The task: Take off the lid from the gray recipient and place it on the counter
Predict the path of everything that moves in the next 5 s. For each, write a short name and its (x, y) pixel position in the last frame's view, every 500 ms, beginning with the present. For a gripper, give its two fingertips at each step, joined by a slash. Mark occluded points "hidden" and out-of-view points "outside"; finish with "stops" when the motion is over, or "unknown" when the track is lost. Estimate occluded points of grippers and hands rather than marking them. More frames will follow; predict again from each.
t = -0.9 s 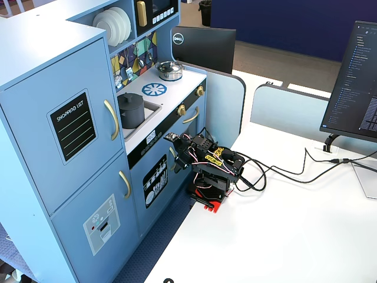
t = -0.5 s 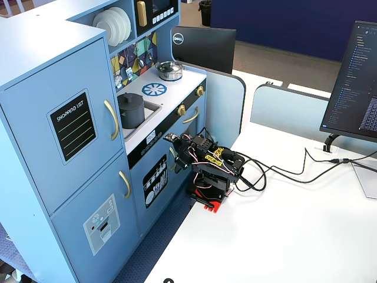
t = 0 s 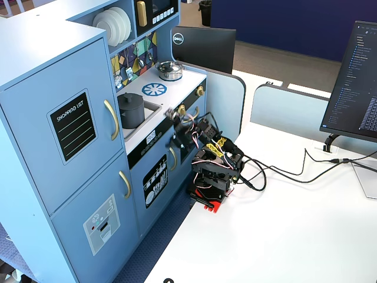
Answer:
gray pot lid: (130, 101) (130, 101) (130, 101) (130, 101) (130, 101) (130, 100) (133, 92) (157, 83) (164, 89) (164, 95) (162, 96)
black robot gripper: (167, 147)/(166, 146) (142, 109)/(147, 103) (134, 107)/(139, 100) (127, 105)/(132, 96) (121, 103)/(126, 94) (122, 100)/(125, 95) (129, 91)/(130, 88) (154, 81)/(156, 80) (160, 87)/(163, 86) (160, 93)/(162, 92) (156, 94)/(167, 91)

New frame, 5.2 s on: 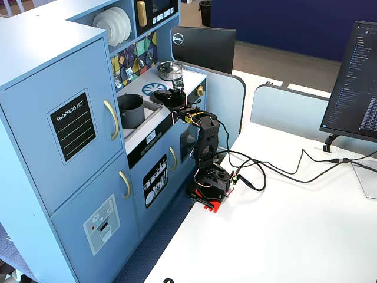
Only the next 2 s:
black robot gripper: (154, 93)/(170, 90) (153, 93)/(168, 89) (159, 118)/(167, 115) (172, 165)/(171, 163) (176, 175)/(175, 173)

